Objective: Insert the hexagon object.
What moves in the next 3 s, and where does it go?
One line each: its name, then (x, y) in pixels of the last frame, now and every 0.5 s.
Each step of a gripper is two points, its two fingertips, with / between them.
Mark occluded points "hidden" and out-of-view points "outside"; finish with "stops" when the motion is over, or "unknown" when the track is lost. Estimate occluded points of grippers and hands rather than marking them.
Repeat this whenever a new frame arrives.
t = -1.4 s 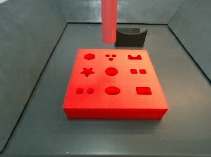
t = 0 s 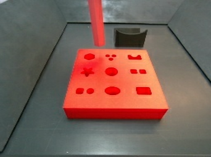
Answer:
red hexagonal peg: (97, 17) (92, 23) (89, 27) (87, 31) (87, 37) (87, 45) (87, 48)
robot gripper: outside (81, 10)/(96, 9) (80, 13)/(95, 12) (78, 18)/(93, 17) (78, 25)/(92, 25) (80, 34)/(93, 34) (80, 37)/(93, 37)

